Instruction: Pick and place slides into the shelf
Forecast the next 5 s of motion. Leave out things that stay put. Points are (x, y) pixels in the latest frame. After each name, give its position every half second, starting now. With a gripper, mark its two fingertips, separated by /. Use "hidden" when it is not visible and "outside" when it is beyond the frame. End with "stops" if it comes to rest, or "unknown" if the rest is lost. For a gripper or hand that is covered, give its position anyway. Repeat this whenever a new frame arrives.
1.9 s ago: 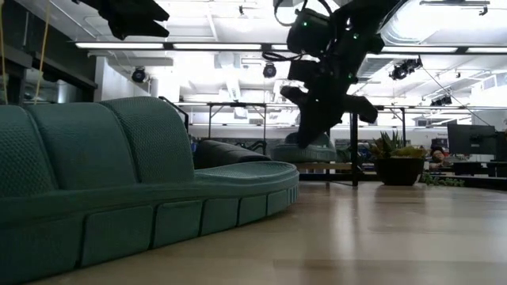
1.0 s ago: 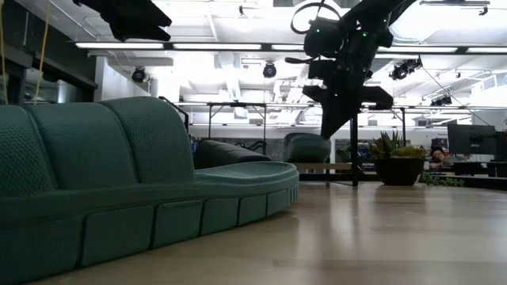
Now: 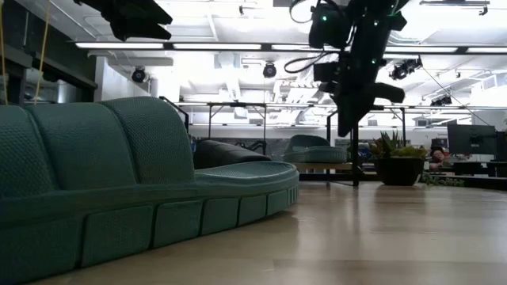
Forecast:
teal slide sandal: (311, 150) (311, 150) (311, 150) (311, 150) (313, 150) (326, 150) stops
robot's right gripper: (339, 137)/(339, 137) (295, 113)/(295, 113) (283, 115)/(283, 115) (270, 129)/(270, 127) (288, 147)/(288, 142) (296, 149)/(296, 144) (263, 135)/(264, 135) (238, 105)/(238, 114) (221, 64)/(218, 82) (164, 22)/(166, 53) (167, 12)/(165, 66)

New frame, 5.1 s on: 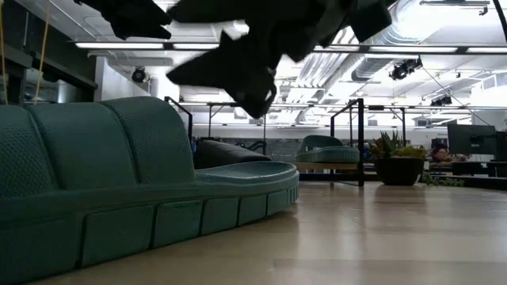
teal slide sandal: (123, 190) (123, 190) (123, 190) (123, 190) (123, 189) (122, 187) (130, 152) (170, 107) (210, 90) (230, 89) (237, 92)
robot's right gripper: (172, 22)/(170, 75) (165, 87)/(168, 133) (158, 68)/(158, 123) (140, 110)/(145, 161) (139, 126)/(141, 146) (142, 136)/(142, 137) (156, 91)/(156, 91) (195, 65)/(195, 65) (210, 59)/(210, 59) (216, 68)/(216, 68) (213, 50)/(213, 50)

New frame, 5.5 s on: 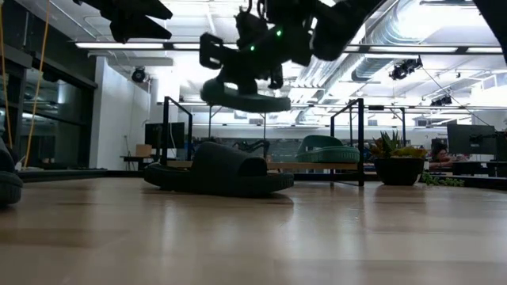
teal slide sandal: (244, 96) (259, 112) (274, 129) (284, 140) (277, 133) (278, 137) (281, 144) (284, 148) stops
robot's right gripper: (220, 78)/(220, 78) (228, 91)/(228, 91) (236, 100)/(236, 100) (267, 117)/(267, 117) (253, 114)/(253, 114) (256, 118)/(256, 118) (260, 126)/(260, 126) (261, 133)/(269, 135) (259, 130)/(274, 131) (251, 110)/(265, 111) (224, 120)/(233, 121)

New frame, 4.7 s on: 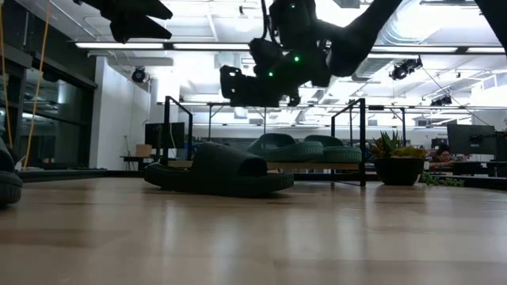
robot's right gripper: (231, 102)/(244, 103) (231, 132)/(239, 132) (250, 142)/(259, 138) (229, 110)/(239, 109) (252, 129)/(260, 123) (279, 141)/(283, 131) (284, 138)/(285, 126) (300, 122)/(303, 112) (312, 139)/(316, 129) (308, 141)/(311, 132) (307, 146)/(309, 137)

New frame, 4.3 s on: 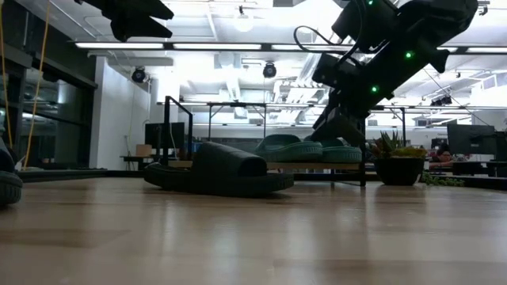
robot's right gripper: (310, 139)/(312, 129) (307, 144)/(310, 135) (306, 148)/(307, 141) (306, 147)/(306, 146) (302, 137)/(302, 137) (279, 141)/(279, 141) (253, 105)/(253, 105) (246, 130)/(246, 130) (254, 141)/(254, 141) (266, 143)/(266, 143) (226, 133)/(226, 133)

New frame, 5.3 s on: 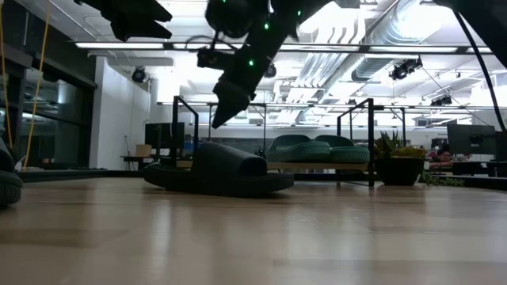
black slide sandal: (219, 172) (219, 172) (219, 172) (219, 172) (219, 172) (219, 172) (219, 172) (219, 172) (218, 172) (212, 170) (203, 161)
robot's left gripper: (171, 35)/(172, 23) (164, 34)/(163, 21) (155, 33)/(154, 20) stops
robot's right gripper: (214, 126)/(214, 126) (215, 114)/(215, 114) (222, 92)/(222, 92) (241, 109)/(241, 109) (261, 128)/(263, 123) (261, 142)/(265, 127) (261, 172)/(265, 154) (251, 167)/(257, 152) (248, 167)/(254, 153) (247, 163)/(248, 162) (237, 153)/(237, 153)

